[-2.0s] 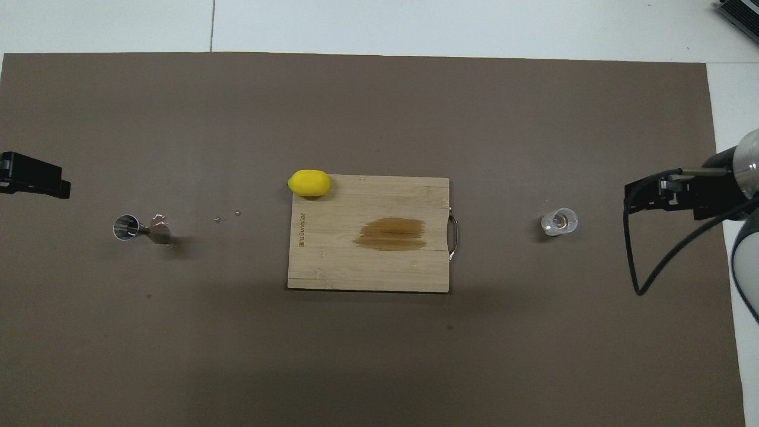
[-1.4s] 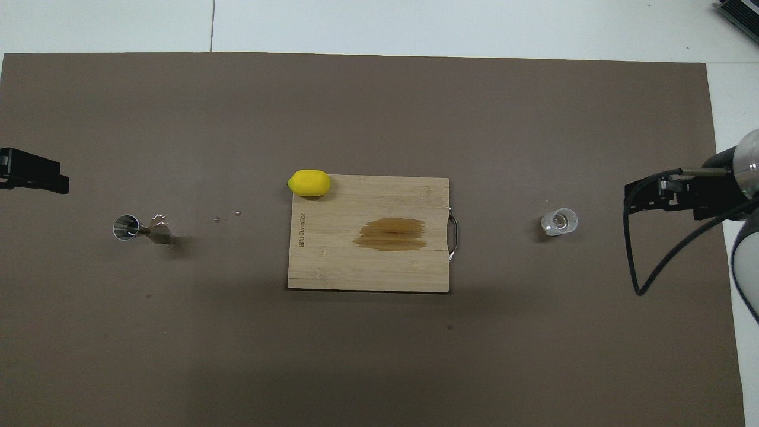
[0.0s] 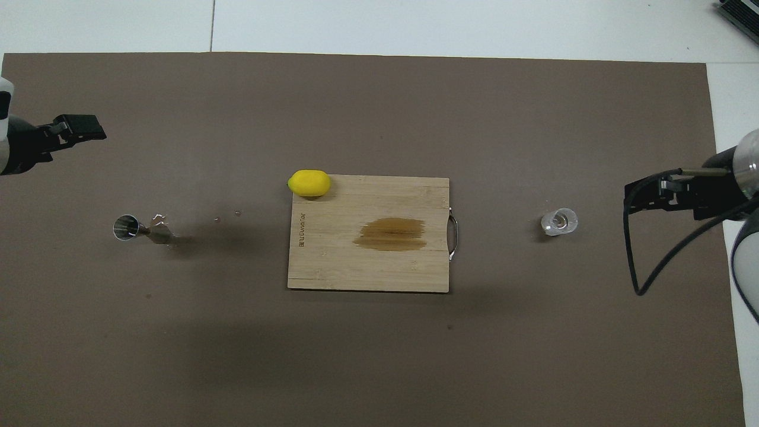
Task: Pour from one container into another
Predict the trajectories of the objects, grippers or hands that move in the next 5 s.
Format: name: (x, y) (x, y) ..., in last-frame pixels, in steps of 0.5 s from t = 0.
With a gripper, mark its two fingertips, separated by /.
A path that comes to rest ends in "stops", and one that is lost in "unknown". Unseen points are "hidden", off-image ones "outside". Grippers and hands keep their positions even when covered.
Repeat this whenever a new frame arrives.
robot's left gripper: (97, 130)/(47, 152) (92, 112)/(42, 133) (119, 150)/(69, 169) (148, 172)/(98, 188) (147, 172)/(109, 181) (129, 188)/(103, 178) (133, 208)/(126, 173) (102, 234)/(101, 190) (117, 240)/(111, 195) (128, 251)/(123, 207) (132, 253)/(128, 209)

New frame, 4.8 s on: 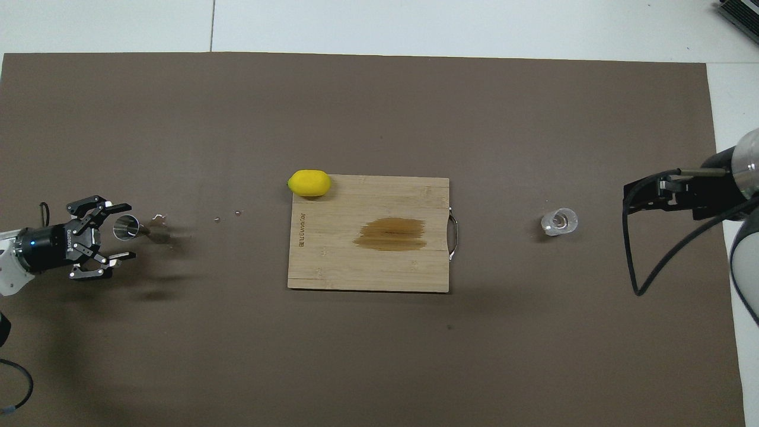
metal jigger: (134, 228) (134, 228) (134, 228) (134, 227) (159, 223) (234, 224) (300, 225) (337, 223) (406, 232) (409, 229) (406, 223)
robot's left gripper: (131, 252)/(127, 208) (131, 253)/(127, 209) (132, 244)/(128, 215) (133, 240)/(130, 217) (164, 232)/(163, 207) (232, 234)/(235, 208) (303, 239)/(305, 214) (367, 233)/(365, 209) (419, 242)/(413, 217) (416, 238)/(409, 213) (412, 237)/(404, 209)
robot's right gripper: (695, 212)/(629, 206) (695, 212)/(629, 206) (694, 212)/(628, 206) (694, 212)/(627, 207) (694, 212)/(628, 207) (695, 210)/(630, 205) (696, 211)/(630, 197) (692, 211)/(633, 185) (659, 232)/(624, 182) (629, 241)/(608, 193) (598, 236)/(582, 195)

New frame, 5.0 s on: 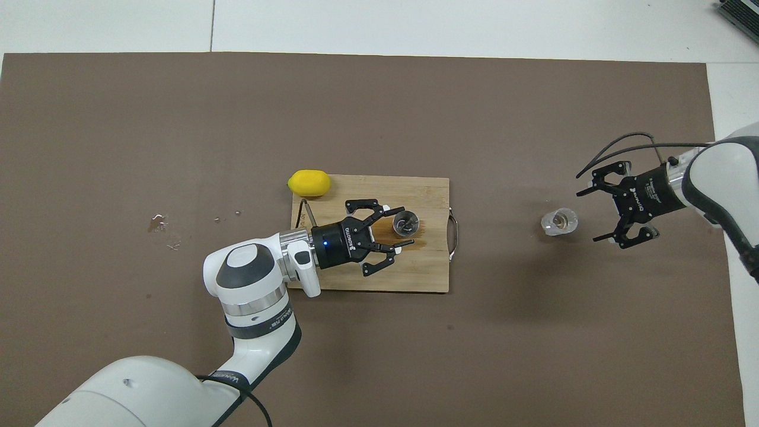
clear shot glass: (559, 222) (559, 222) (559, 222) (559, 222) (558, 224) (536, 219) (510, 213) (476, 208) (438, 206) (425, 214) (421, 212)
robot's left gripper: (413, 236)/(404, 209) (403, 244)/(389, 201) (348, 250)/(337, 204) (256, 272)/(256, 225) (155, 285)/(166, 238) (75, 269)/(97, 221) (78, 235)/(103, 182) (109, 235)/(123, 177) (65, 237)/(48, 183) (67, 210)/(10, 186) (66, 188)/outside
robot's right gripper: (598, 236)/(582, 195) (597, 244)/(580, 207) (578, 247)/(561, 210) (568, 248)/(552, 211) (556, 237)/(548, 216) (551, 230)/(544, 208) (504, 229)/(497, 204) (456, 222)/(453, 197) (435, 223)/(432, 198) (437, 224)/(430, 200) (439, 216)/(428, 193)

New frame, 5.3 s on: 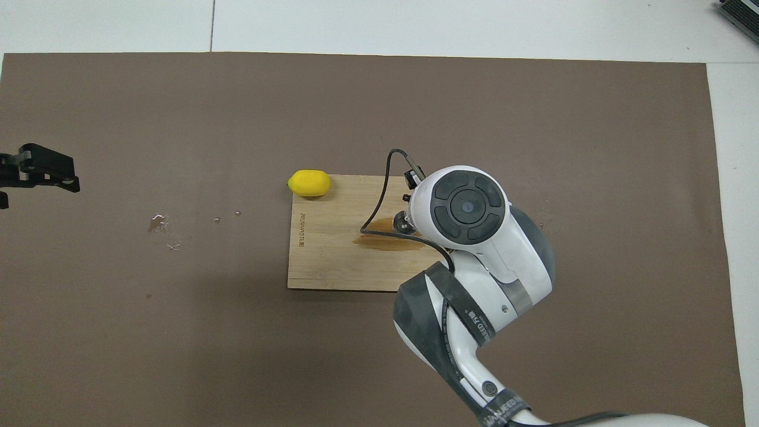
clear shot glass: (419, 212) hidden (416, 211) (419, 209) (422, 207) (431, 200) (466, 195) (521, 203) (549, 210) (560, 213) (561, 213)
robot's right gripper: (434, 219)/(422, 196) (437, 218)/(422, 197) (436, 220)/(423, 198) (432, 219)/(422, 195) (430, 218)/(422, 193) (431, 216)/(425, 191) (463, 208)/(460, 183) (515, 215)/(513, 192) (547, 223)/(544, 201) (556, 226)/(554, 203) (579, 227)/(576, 186)

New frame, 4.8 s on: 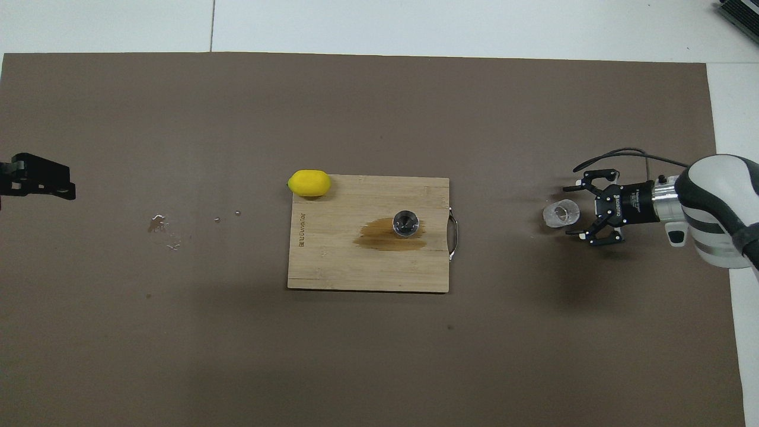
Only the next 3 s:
robot's right gripper: (568, 230)/(565, 192) (591, 232)/(576, 190) (585, 224)/(545, 202) (623, 187)/(571, 174) (685, 185)/(620, 173) (685, 211)/(620, 205) (682, 216)/(617, 210)

